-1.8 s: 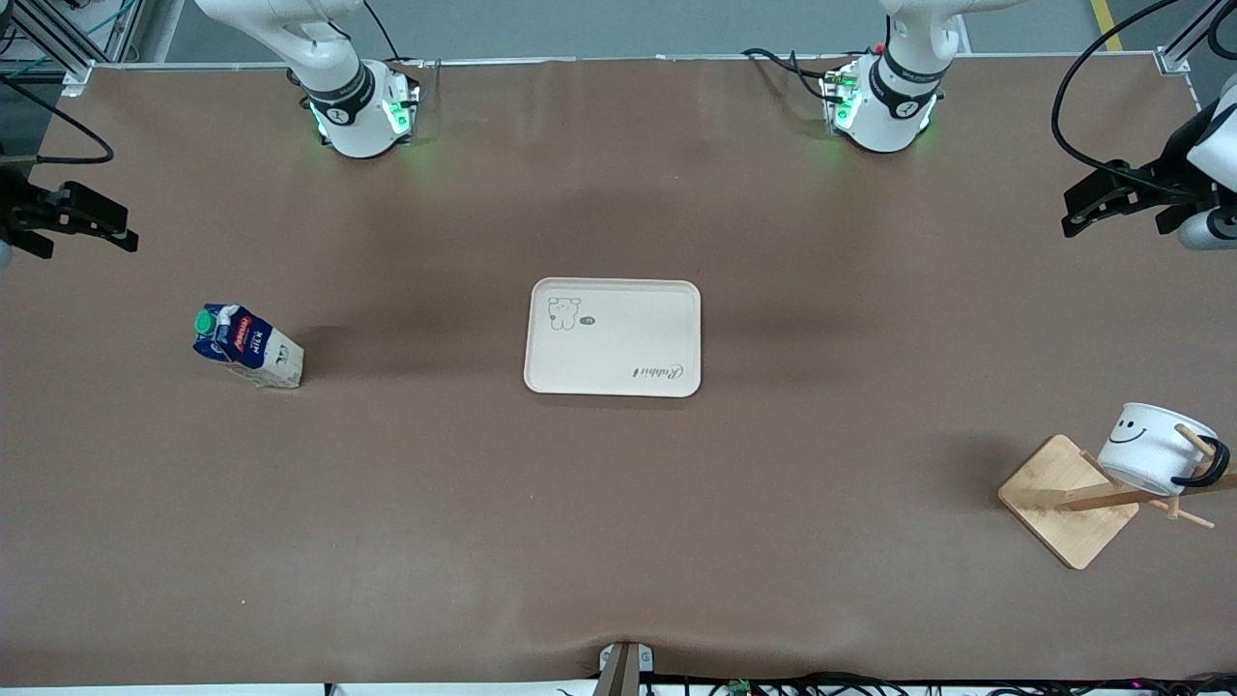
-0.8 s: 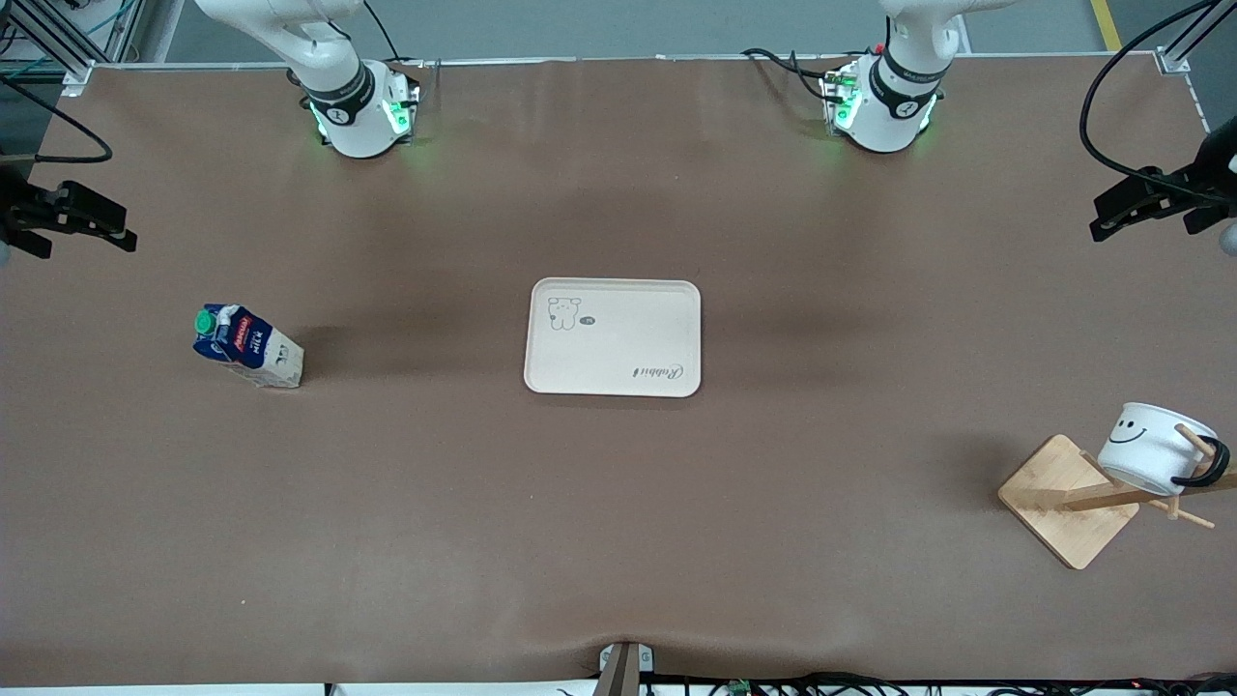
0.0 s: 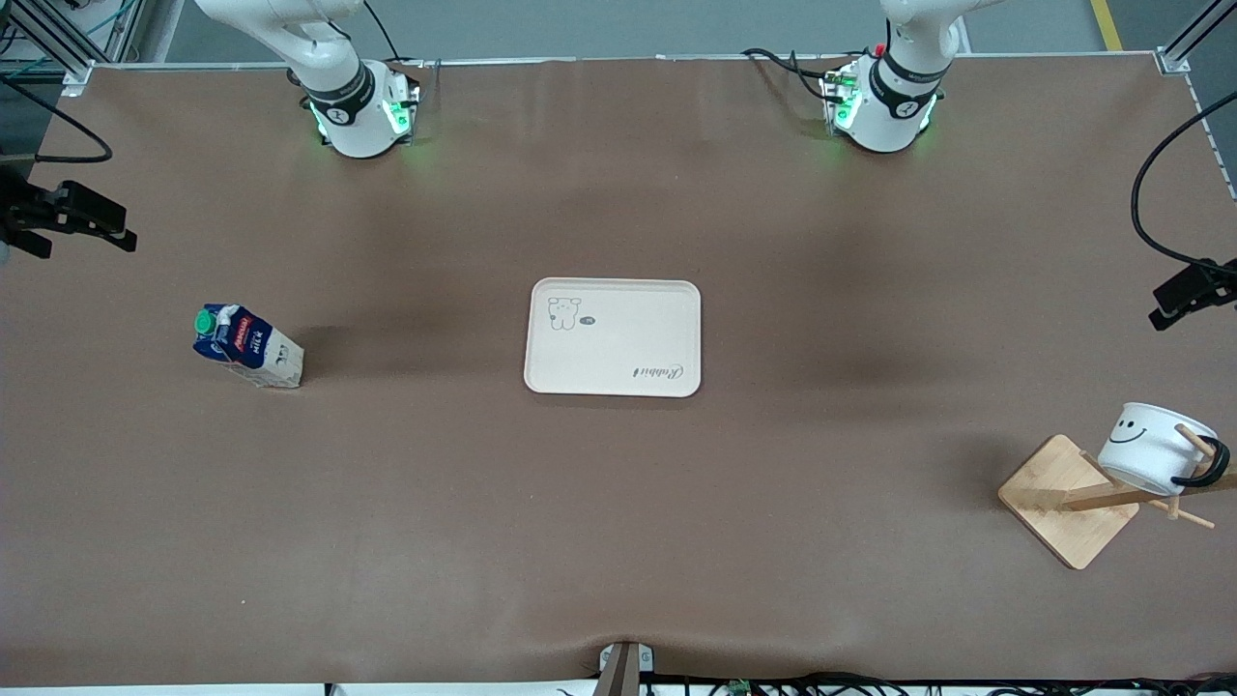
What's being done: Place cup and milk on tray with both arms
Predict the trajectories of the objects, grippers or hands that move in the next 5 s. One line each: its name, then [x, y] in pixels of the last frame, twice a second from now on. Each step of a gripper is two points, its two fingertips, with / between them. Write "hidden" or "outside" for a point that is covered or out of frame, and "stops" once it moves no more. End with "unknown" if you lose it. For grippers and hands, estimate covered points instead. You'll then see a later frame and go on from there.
white smiley mug: [1160, 449] [1160, 449] [1160, 449] [1160, 449] [1160, 449] [1160, 449] [1160, 450] [1162, 453] [1158, 449] [1140, 423] [1097, 397]
robot's left gripper: [1157, 324]/[1235, 316] [1163, 355]/outside [1148, 366]/[1220, 365] [1131, 377]/[1196, 384] [1126, 388]/[1188, 398] [1128, 404]/[1186, 416] [1130, 427]/[1173, 436] [1140, 434]/[1156, 437] [1134, 433]/[1140, 435] [1112, 399]/[1117, 401] [1087, 374]/[1090, 375]
robot's right gripper: [51, 250]/[131, 244] [51, 250]/[131, 244] [51, 250]/[131, 244] [49, 252]/[129, 245] [42, 263]/[123, 258] [41, 263]/[123, 258] [41, 264]/[123, 258] [48, 270]/[128, 264] [78, 294]/[154, 288] [109, 312]/[179, 307] [124, 324]/[188, 323]

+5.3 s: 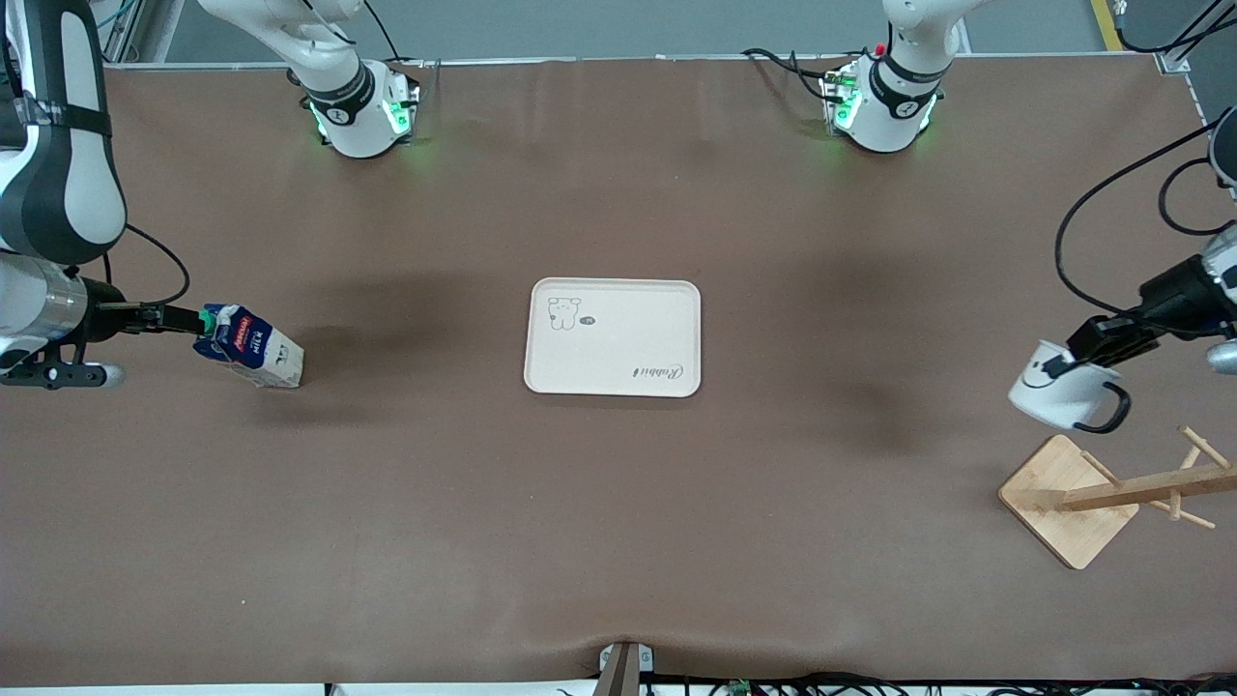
blue and white milk carton: [249, 346] [249, 346] [250, 347] [251, 348] [246, 339] [238, 323] [251, 324] [286, 325] [376, 323] [468, 320] [539, 318]
white smiley mug: [1065, 389] [939, 367] [842, 341] [745, 315] [692, 311] [671, 323] [672, 327] stops
robot's left gripper: [1048, 373]/[1051, 373] [925, 362]/[928, 361] [795, 354]/[797, 350] [710, 333]/[713, 329] [675, 338]/[677, 333] [660, 348]/[661, 343] [658, 349]/[660, 344] [664, 371]/[673, 341] [692, 405]/[706, 351] [807, 433]/[824, 372] [956, 431]/[983, 379]
robot's right gripper: [138, 326]/[198, 327] [159, 323]/[217, 324] [178, 323]/[233, 323] [194, 327]/[246, 327] [211, 326]/[240, 326] [189, 305]/[220, 303] [188, 302]/[223, 296] [228, 301]/[265, 292] [326, 291]/[362, 283] [463, 302]/[496, 296] [541, 302]/[573, 300]

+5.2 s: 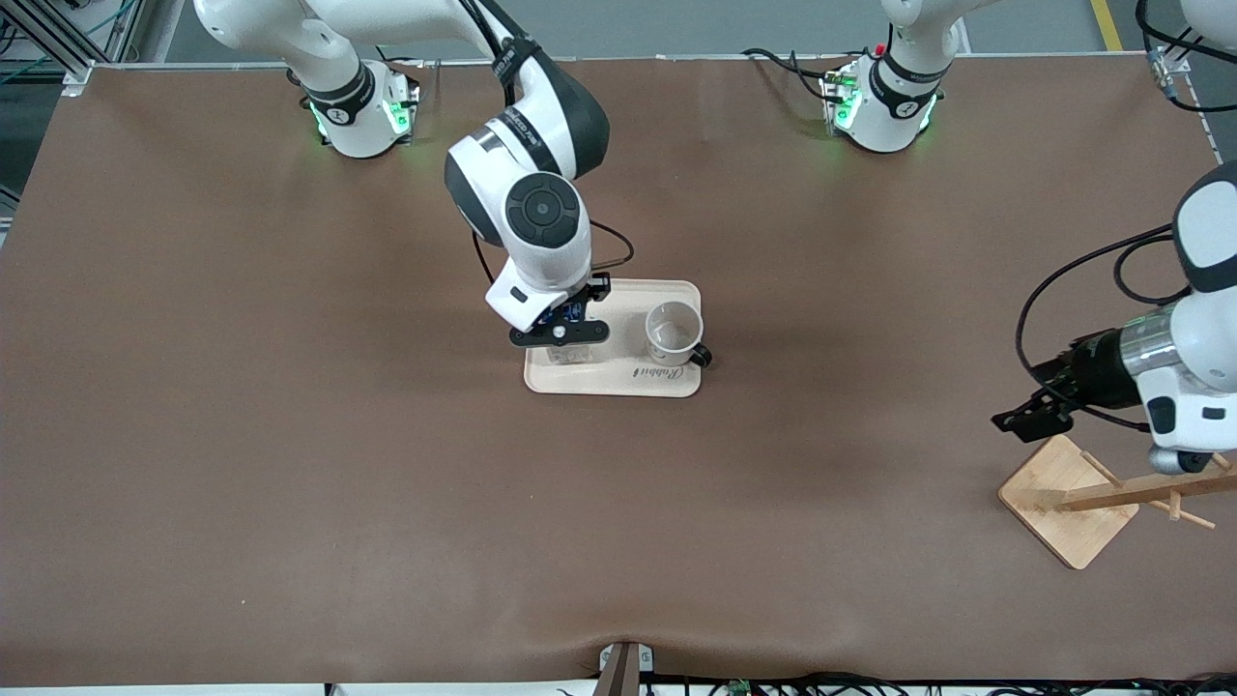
robot's left gripper: [1000, 421]/[1036, 375] [1072, 390]/[1128, 360] [1130, 311]/[1209, 286] [1125, 244]/[1211, 230] [1090, 224]/[1174, 213] [1056, 226]/[1136, 219] [1053, 227]/[1133, 220] [1064, 230]/[1144, 222] stops
robot's right gripper: [546, 303]/[577, 301] [556, 298]/[586, 296] [563, 298]/[594, 297] [548, 301]/[604, 299] [547, 302]/[603, 301] [516, 320]/[579, 319] [327, 321]/[401, 330] [196, 285]/[273, 305] [82, 282]/[153, 311] [13, 251]/[91, 266] [29, 209]/[107, 217]

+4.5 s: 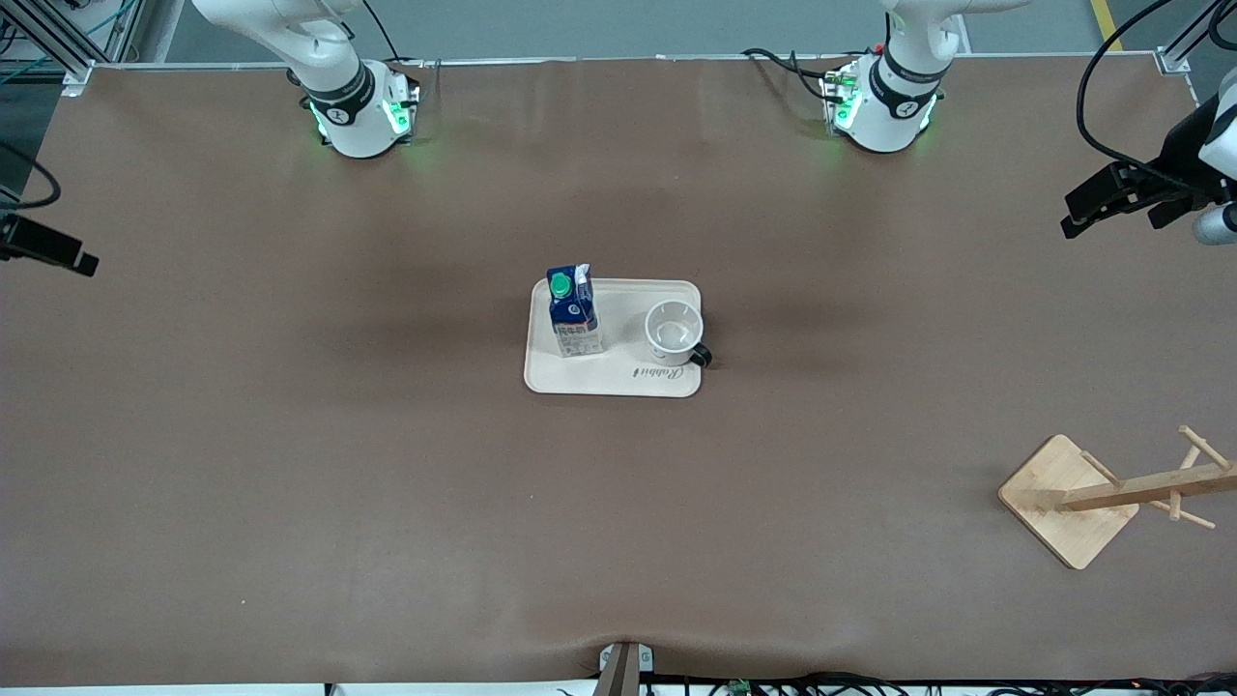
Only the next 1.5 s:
robot's right gripper: [13, 251]/[91, 266] [29, 209]/[107, 217] [35, 215]/[112, 223] [37, 223]/[117, 231]

